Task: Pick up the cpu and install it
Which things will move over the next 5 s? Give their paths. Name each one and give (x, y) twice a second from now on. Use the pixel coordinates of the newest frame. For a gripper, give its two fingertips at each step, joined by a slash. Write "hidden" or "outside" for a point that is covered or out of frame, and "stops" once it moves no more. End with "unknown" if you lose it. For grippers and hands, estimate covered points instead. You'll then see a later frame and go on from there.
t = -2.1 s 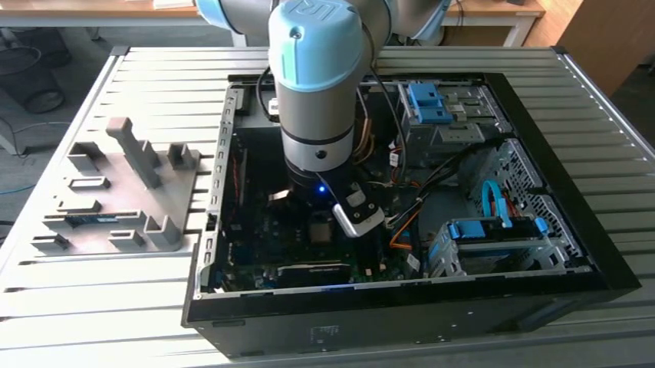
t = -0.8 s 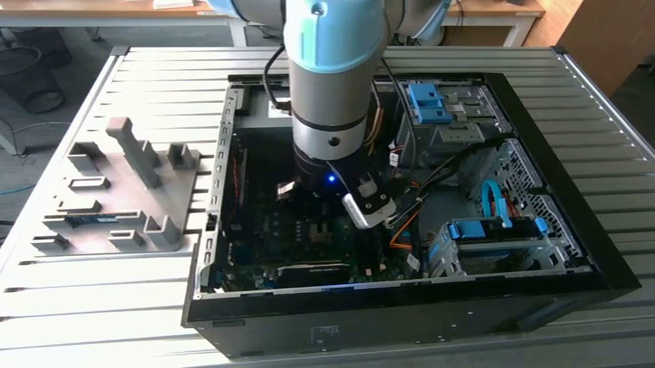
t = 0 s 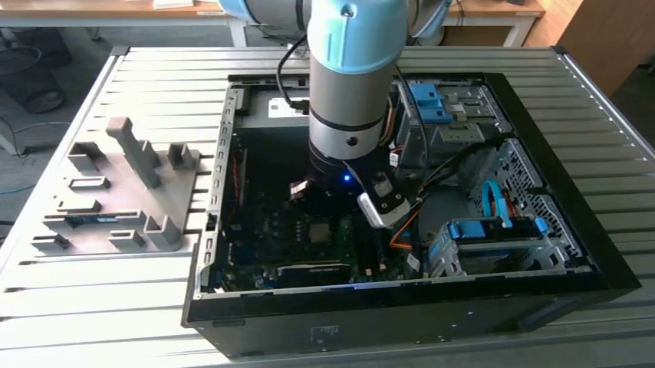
gripper: (336, 226)/(336, 226) (341, 226)/(341, 226) (346, 225)/(346, 225) (347, 219)/(347, 219) (348, 211)/(348, 211) (349, 203)/(349, 203) (349, 203)/(349, 203) (349, 203)/(349, 203) (349, 202)/(349, 202) (348, 198)/(348, 199) (348, 194)/(347, 194)

